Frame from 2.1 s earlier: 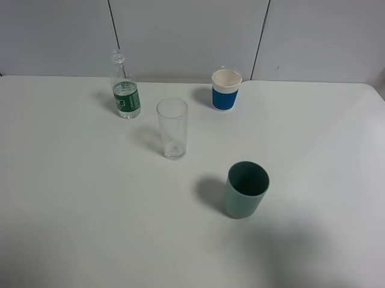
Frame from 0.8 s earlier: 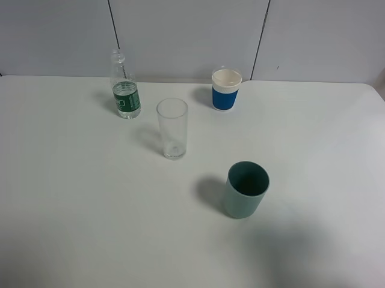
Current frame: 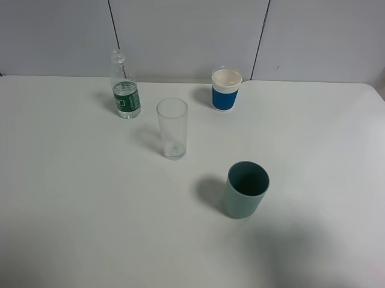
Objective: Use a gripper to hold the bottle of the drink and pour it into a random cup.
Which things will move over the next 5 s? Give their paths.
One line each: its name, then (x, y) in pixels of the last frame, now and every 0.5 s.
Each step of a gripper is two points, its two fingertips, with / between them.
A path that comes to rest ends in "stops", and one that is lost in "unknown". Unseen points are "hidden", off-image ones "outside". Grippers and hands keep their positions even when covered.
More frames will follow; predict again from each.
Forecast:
black robot gripper: outside outside outside outside outside (25, 136)/(10, 116) (37, 136)/(26, 118) (60, 137)/(53, 122) (83, 129)/(77, 116) (108, 114)/(100, 103) (130, 102)/(119, 93)

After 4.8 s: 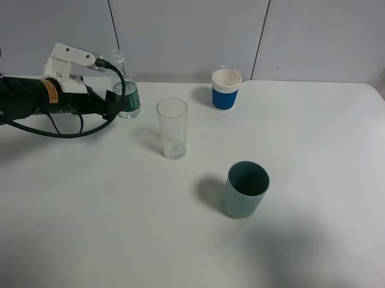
clear plastic bottle with green label: (125, 89) (125, 89) (126, 88) (128, 89) (129, 89) (131, 90) (131, 91) (124, 76) (102, 61) (72, 61) (45, 73)
black robot gripper: (125, 103)/(115, 94) (139, 99)/(126, 90) (142, 95)/(131, 87) (144, 93)/(134, 87) (145, 93)/(136, 88) (146, 94)/(137, 88) (147, 94)/(138, 88) (140, 81)/(131, 76) (119, 69)/(110, 64) (92, 70)/(83, 63) (68, 81)/(57, 73)

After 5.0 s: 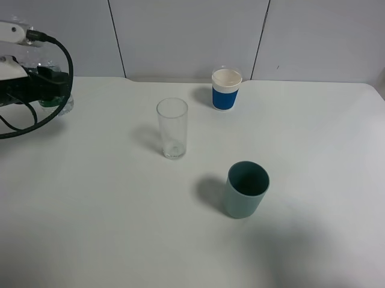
clear plastic bottle with green label: (45, 73) (41, 95) (74, 106) (83, 118) (85, 101) (96, 101) (107, 91) (108, 84) (110, 80) (111, 83) (115, 92)
black robot gripper: (68, 81)/(57, 73) (66, 104)/(54, 95) (98, 115)/(86, 109) (106, 130)/(95, 122) (105, 119)/(102, 107) (111, 133)/(117, 114) (119, 126)/(126, 105) (122, 117)/(126, 92) (124, 108)/(123, 88) (122, 105)/(121, 84) (124, 108)/(121, 86)

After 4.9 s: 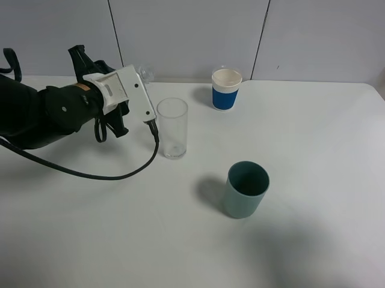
clear plastic bottle with green label: (114, 92) (116, 91) (115, 87) (113, 82) (113, 78) (113, 77) (116, 75) (119, 72) stops
black robot gripper: (125, 108)/(122, 87) (123, 106)/(120, 83) (121, 101)/(117, 78) (118, 96)/(114, 71) (114, 92)/(113, 65) (113, 89)/(114, 63) (114, 87)/(119, 60) (116, 84)/(122, 58) stops

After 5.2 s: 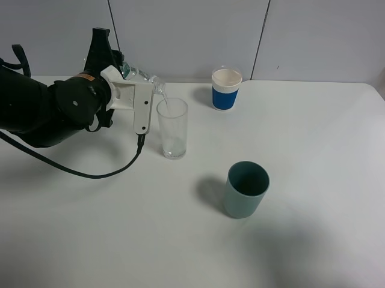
clear plastic bottle with green label: (119, 71) (119, 70) (118, 69) (117, 66) (117, 64) stops
black robot gripper: (115, 83)/(123, 57) (114, 82)/(123, 56) (114, 81)/(122, 55) (113, 77)/(121, 51) (112, 75)/(121, 49) (111, 74)/(121, 48) (110, 74)/(122, 48) stops

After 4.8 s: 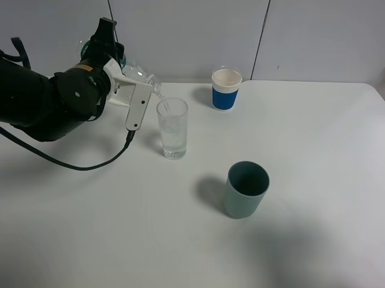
clear plastic bottle with green label: (115, 62) (115, 61) (114, 61) (113, 60) (113, 60) (117, 56) (120, 52) (121, 52) (122, 52) (121, 51) (115, 46)
black robot gripper: (108, 72)/(123, 48) (107, 71)/(123, 48) (106, 71)/(124, 48) (105, 70)/(125, 49) (105, 69)/(125, 49) (109, 65)/(129, 45) (112, 61)/(132, 41) (112, 61)/(135, 44) (112, 61)/(137, 44) (124, 71)/(133, 52) (129, 74)/(127, 53)

